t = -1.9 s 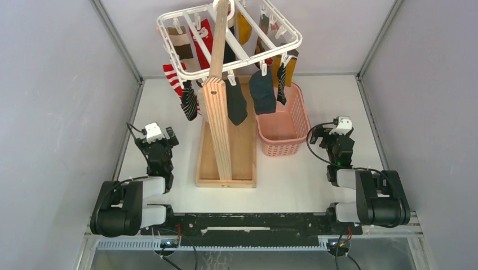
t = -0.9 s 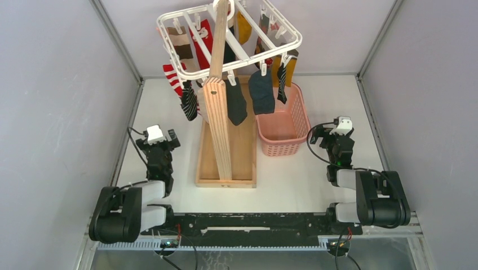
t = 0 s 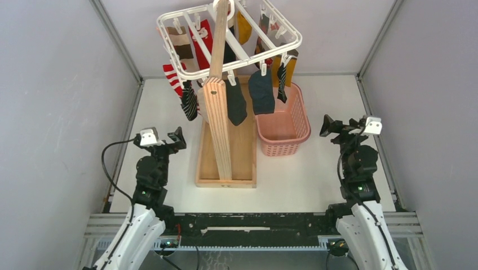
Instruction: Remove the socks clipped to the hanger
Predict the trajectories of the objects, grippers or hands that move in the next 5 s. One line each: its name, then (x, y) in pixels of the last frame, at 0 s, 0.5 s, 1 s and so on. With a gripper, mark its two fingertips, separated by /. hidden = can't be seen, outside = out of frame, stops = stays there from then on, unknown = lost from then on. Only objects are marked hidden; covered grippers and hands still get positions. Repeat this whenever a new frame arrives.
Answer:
robot's left gripper: (158, 131)/(179, 127) (163, 118)/(182, 113) (170, 123)/(188, 119) (180, 136)/(195, 128) (187, 140)/(201, 133) (198, 153)/(208, 149) (197, 156)/(208, 151) (198, 157)/(210, 153) stops
robot's right gripper: (326, 115)/(348, 119) (314, 113)/(334, 113) (298, 127)/(312, 127) (300, 131)/(315, 135) (293, 138)/(311, 141) (264, 151)/(281, 145) (258, 135)/(279, 128) (257, 130)/(276, 123) (254, 133)/(274, 126) (259, 136)/(279, 129) (255, 141)/(274, 133)

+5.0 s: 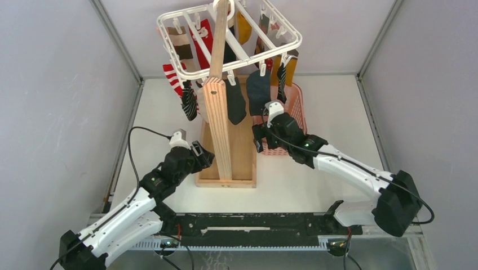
pink plastic basket: (279, 119) (310, 125) (345, 134) (351, 139) stops
white clip hanger with socks: (229, 51) (229, 51) (229, 51) (229, 51) (229, 51) (229, 51) (229, 51) (230, 49) (232, 46) (246, 48) (259, 59)
robot's left gripper: (201, 159)/(213, 155) (202, 160)/(214, 156) (204, 160)/(216, 156) (199, 161)/(215, 156) (186, 163)/(203, 153) (183, 171)/(199, 159) (187, 173)/(204, 162) (196, 169)/(202, 165) (204, 163)/(206, 162) (201, 158)/(205, 158) (198, 155)/(203, 154)
robot's right gripper: (255, 141)/(274, 132) (269, 131)/(273, 130) (305, 131)/(309, 132) (296, 137)/(315, 137) (262, 147)/(279, 142) (249, 147)/(264, 144) (248, 150)/(261, 149) (253, 150)/(257, 149) (256, 146)/(259, 146) (257, 153)/(261, 154) (254, 159)/(259, 160)

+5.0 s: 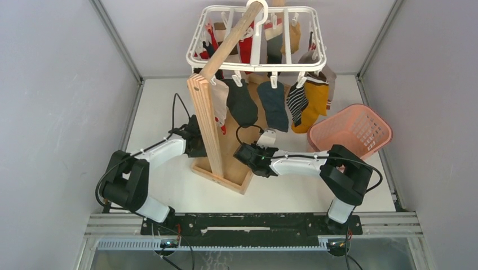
wooden hanger stand: (233, 113) (228, 111) (227, 111) (224, 109) (217, 104) (215, 100) (215, 96) (215, 95) (217, 95) (217, 95) (218, 88)
white clip hanger with socks: (259, 59) (250, 54) (251, 57) (252, 55) (250, 52) (250, 52) (250, 51) (251, 50) (253, 49) stops
robot's left gripper: (198, 155)/(203, 154) (172, 137)/(187, 128) (164, 147)/(179, 137) (162, 156)/(176, 145) (162, 159)/(176, 147) (162, 161)/(176, 149) (167, 156)/(181, 145) (170, 159)/(183, 149) (175, 156)/(190, 147) (190, 153)/(196, 150) (189, 147)/(195, 143)
robot's right gripper: (254, 159)/(259, 160) (232, 177)/(248, 171) (209, 155)/(224, 146) (199, 144)/(214, 133) (177, 125)/(181, 122) (168, 112)/(173, 110) (170, 112)/(186, 107) (199, 128)/(218, 119) (238, 150)/(254, 141) (252, 151)/(267, 144) (276, 133)/(291, 133)

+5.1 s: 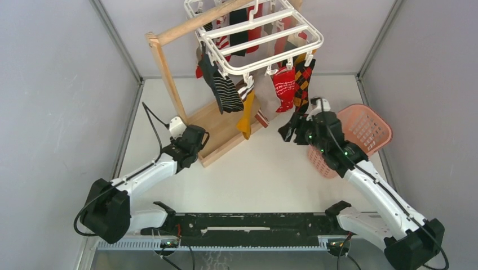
wooden hanger stand: (218, 87) (220, 78) (223, 71) (224, 67) (225, 67) (225, 67) (224, 65) (221, 64) (219, 63) stops
white clip hanger with socks: (254, 46) (255, 44) (252, 42) (251, 40) (253, 39) (252, 38) (250, 38) (243, 39) (236, 39) (239, 39) (236, 42)
robot's left gripper: (188, 146)/(194, 141) (182, 131)/(188, 127) (179, 120)/(184, 116) (173, 112)/(180, 106) (189, 111)/(199, 104) (197, 108)/(207, 101) (195, 108)/(204, 102) (191, 109)/(200, 104) (189, 109)/(198, 104) (190, 112)/(199, 107) (189, 115)/(198, 109)
robot's right gripper: (280, 130)/(295, 131) (302, 111)/(315, 116) (283, 120)/(296, 123) (263, 129)/(276, 129) (283, 126)/(295, 130) (304, 119)/(315, 125) (303, 94)/(316, 100) (298, 89)/(310, 94) (285, 103)/(297, 106) (286, 103)/(296, 106) (286, 108)/(296, 111)

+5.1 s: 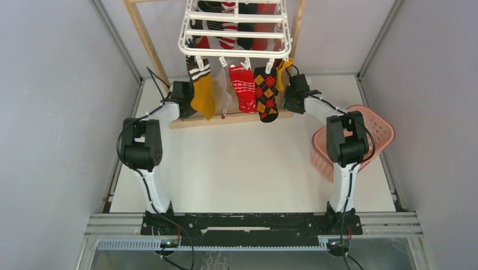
pink plastic basket: (352, 142) (352, 142) (352, 142) (351, 144) (350, 146) (350, 157) (324, 152) (282, 150) (274, 150) (272, 151) (270, 152)
robot's left gripper: (189, 115)/(198, 110) (187, 118)/(198, 111) (177, 112)/(193, 102) (173, 137)/(190, 126) (184, 147)/(202, 140) (182, 151)/(200, 144) (180, 152)/(199, 145) stops
robot's right gripper: (286, 109)/(296, 112) (289, 115)/(302, 119) (305, 96)/(322, 102) (307, 133)/(325, 136) (302, 147)/(320, 149) (303, 152)/(307, 152) (277, 154)/(281, 154) (235, 155)/(249, 155) (265, 130)/(282, 130) (297, 123)/(313, 125) (297, 129)/(307, 130)

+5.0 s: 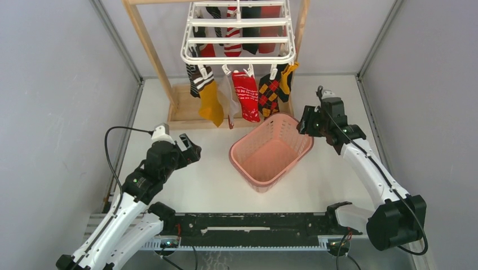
pink plastic basket: (271, 151) (259, 159) (249, 160) (252, 160) (251, 161) (248, 164) stops
robot's left gripper: (180, 155)/(199, 148) (180, 155)/(199, 148) (180, 155)/(199, 148) (178, 156)/(197, 149) (178, 157)/(197, 150) (178, 157)/(197, 150) (175, 155)/(194, 148) (176, 150)/(195, 145) (178, 149)/(196, 145) (188, 145)/(205, 143) (192, 145)/(209, 144)
robot's right gripper: (297, 127)/(308, 128) (295, 144)/(302, 144) (284, 162)/(293, 162) (287, 157)/(301, 156) (289, 155)/(294, 155) (280, 165)/(287, 165) (287, 156)/(302, 154) (270, 129)/(282, 124) (255, 115)/(266, 109) (248, 113)/(260, 107) (247, 106)/(252, 103)

